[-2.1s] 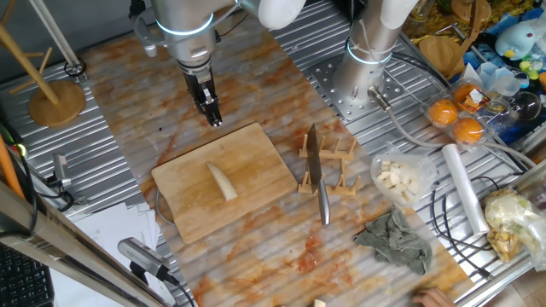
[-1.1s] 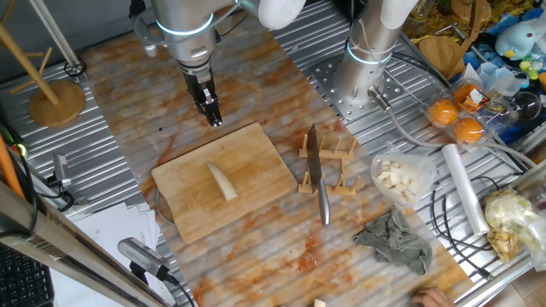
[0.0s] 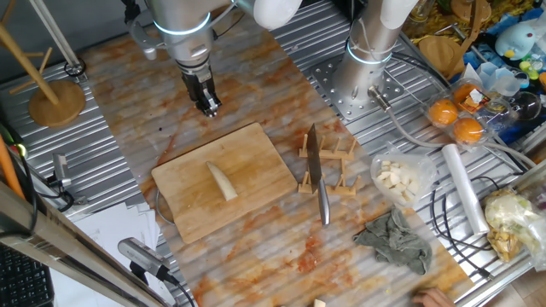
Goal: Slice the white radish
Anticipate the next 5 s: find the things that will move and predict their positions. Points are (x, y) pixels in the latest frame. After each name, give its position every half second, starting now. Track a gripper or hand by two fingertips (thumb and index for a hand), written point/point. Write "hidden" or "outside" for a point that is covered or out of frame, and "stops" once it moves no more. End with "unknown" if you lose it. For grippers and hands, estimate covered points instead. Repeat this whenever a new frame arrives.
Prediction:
gripper: (208, 117)/(206, 113) (206, 116)/(206, 116) (207, 115)/(207, 115) (207, 115)/(207, 115) (206, 116)/(206, 116) (207, 116)/(207, 116) (207, 120)/(207, 120) (210, 122)/(210, 122) (213, 127)/(213, 127) (226, 135)/(226, 135) (226, 134)/(226, 134)

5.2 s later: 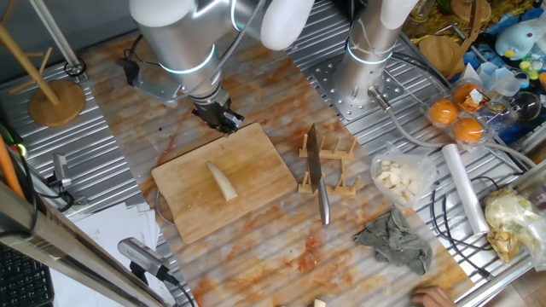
gripper: (226, 134)/(226, 134) (226, 134)/(226, 134) (229, 135)/(229, 135) (263, 144)/(260, 143) (265, 145)/(262, 144) (265, 145)/(262, 144) (265, 145)/(262, 144) (264, 142)/(257, 141) (272, 124)/(264, 123) (287, 140)/(279, 140) (290, 153)/(282, 152)

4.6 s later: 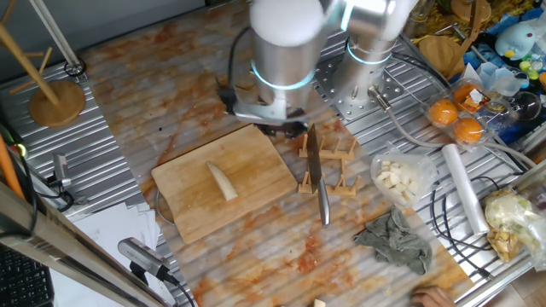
gripper: (285, 138)/(277, 138) (291, 152)/(283, 152) (286, 147)/(285, 147) (285, 149)/(285, 149) (294, 150)/(289, 151) (317, 152)/(303, 156) (319, 156)/(305, 161) (323, 161)/(309, 165) (325, 162)/(311, 166) stops

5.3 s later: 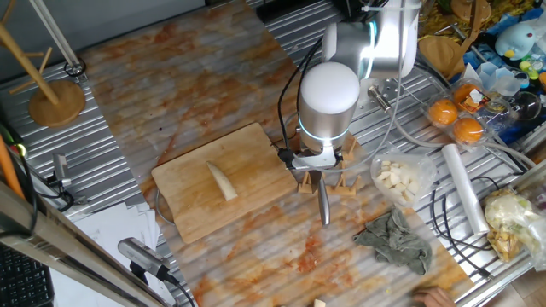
steel kitchen knife: (318, 173) (318, 173) (319, 173) (319, 173) (318, 172) (316, 170) (314, 169) (306, 165) (298, 160) (283, 159) (265, 163)
gripper: (324, 168)/(310, 170) (321, 168)/(313, 169) (321, 169)/(314, 170) (323, 170)/(311, 171) (318, 170)/(314, 171) (316, 170)/(316, 170) (313, 162)/(313, 162) (309, 161)/(308, 161) (302, 152)/(301, 152) (289, 157)/(289, 156) (272, 158)/(271, 158)

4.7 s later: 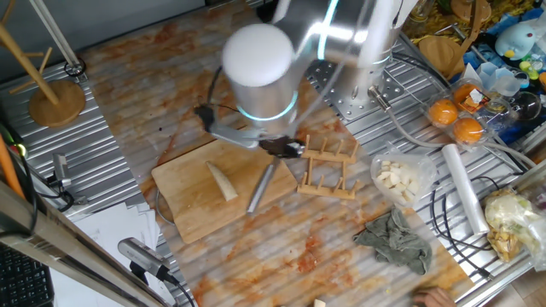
steel kitchen knife: (276, 159) (258, 165) (253, 171) (247, 177) (246, 176) (245, 175) (239, 176) (232, 179) (225, 184) (220, 186) (218, 183)
human hand: (418, 305)/(413, 298) (418, 305)/(412, 299) (398, 305)/(391, 296) (375, 305)/(369, 295) (369, 305)/(362, 297) (363, 305)/(355, 299) stops
gripper: (281, 156)/(280, 155) (268, 159)/(268, 159) (262, 168)/(262, 168) (257, 174)/(256, 174) (256, 173)/(256, 173) (256, 173)/(256, 173) (255, 174)/(255, 173) (239, 183)/(239, 182) (234, 187)/(234, 187) (230, 188)/(229, 188) (229, 185)/(229, 185)

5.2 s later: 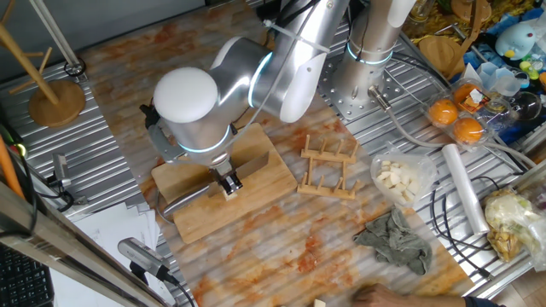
steel kitchen knife: (218, 182) (222, 182) (225, 183) (224, 186) (225, 188) (225, 184) (227, 191) (228, 199) (235, 196) stops
human hand: (361, 305)/(352, 299) (361, 305)/(352, 299) (361, 305)/(352, 299) (361, 305)/(352, 299) (361, 305)/(352, 299) (361, 305)/(352, 299) (361, 305)/(352, 299) (361, 305)/(352, 299) (361, 305)/(352, 299) (361, 305)/(352, 299) (377, 305)/(369, 301)
gripper: (231, 184)/(231, 183) (234, 185)/(234, 185) (238, 185)/(238, 184) (238, 188)/(237, 188) (237, 189)/(237, 189) (236, 187)/(236, 186) (235, 195)/(235, 195) (238, 195)/(237, 195) (243, 191)/(242, 191) stops

